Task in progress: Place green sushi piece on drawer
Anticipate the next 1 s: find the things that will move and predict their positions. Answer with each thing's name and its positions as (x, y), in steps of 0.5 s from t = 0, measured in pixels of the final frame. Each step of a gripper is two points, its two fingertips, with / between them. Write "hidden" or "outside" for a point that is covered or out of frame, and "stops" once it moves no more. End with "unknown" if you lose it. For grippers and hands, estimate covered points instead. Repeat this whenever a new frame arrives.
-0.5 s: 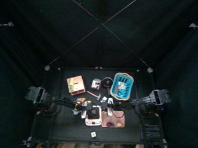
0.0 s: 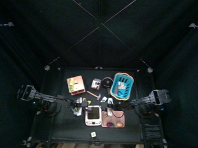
robot's left gripper: (89, 107)/(89, 111) (83, 86)/(85, 90) (79, 79)/(82, 82)

